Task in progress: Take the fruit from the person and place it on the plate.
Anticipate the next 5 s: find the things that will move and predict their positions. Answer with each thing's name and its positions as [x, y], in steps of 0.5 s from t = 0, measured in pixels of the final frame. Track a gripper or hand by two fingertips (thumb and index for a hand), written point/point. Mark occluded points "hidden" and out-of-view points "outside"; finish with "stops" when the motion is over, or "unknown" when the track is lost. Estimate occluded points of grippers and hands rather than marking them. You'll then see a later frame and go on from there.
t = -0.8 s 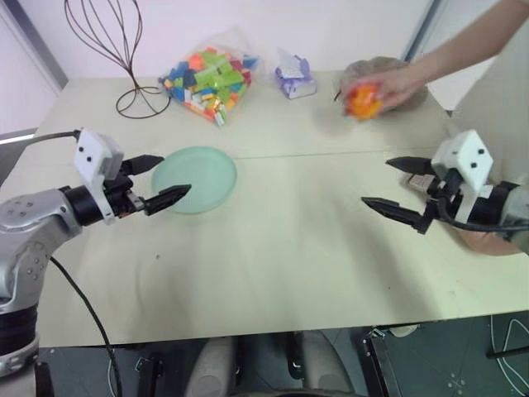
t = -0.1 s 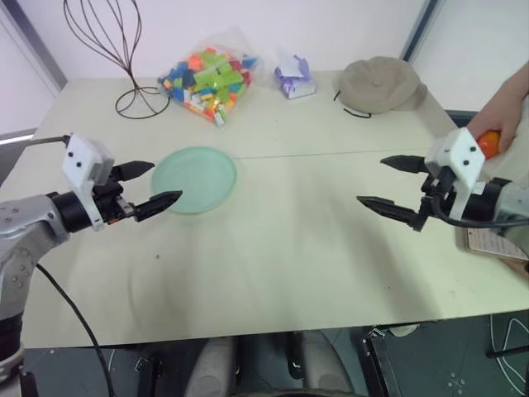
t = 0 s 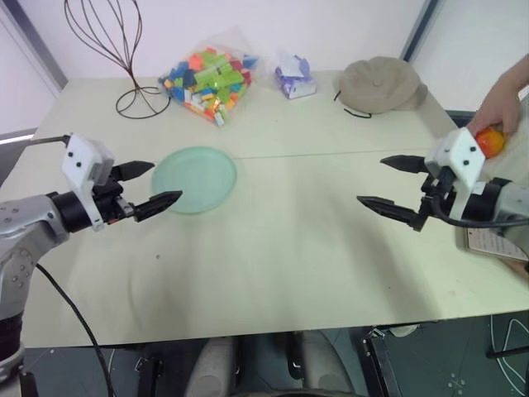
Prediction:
yellow-red peach: [488, 142] [488, 142] [303, 79] [182, 88] [179, 86] [178, 84] [181, 85] [180, 88] [184, 113] [191, 152] [193, 175]
left gripper: [155, 165]/[183, 192] [156, 163]/[184, 190] [156, 161]/[184, 189] [140, 112]/[179, 141] [141, 95]/[182, 118] [145, 82]/[186, 100] [158, 82]/[197, 96] [163, 80]/[203, 89] [169, 102]/[206, 111] [179, 142]/[210, 153] [182, 162]/[211, 176]
hand on the left: [507, 136]/[468, 138] [501, 145]/[463, 135] [299, 56]/[287, 73] [173, 67]/[167, 81] [169, 64]/[167, 79] [168, 62]/[169, 77] [171, 64]/[173, 78] [170, 66]/[174, 79] [205, 71]/[209, 89] [264, 77]/[266, 106] [447, 149]/[421, 139]
hand on the right: [504, 233]/[485, 250] [498, 227]/[475, 241] [496, 227]/[473, 239] [494, 227]/[471, 238] [494, 228]/[471, 239] [495, 230]/[472, 240] [498, 232]/[474, 242] [498, 233]/[475, 243] [499, 234]/[476, 243] [500, 236]/[478, 244] [493, 227]/[476, 236]

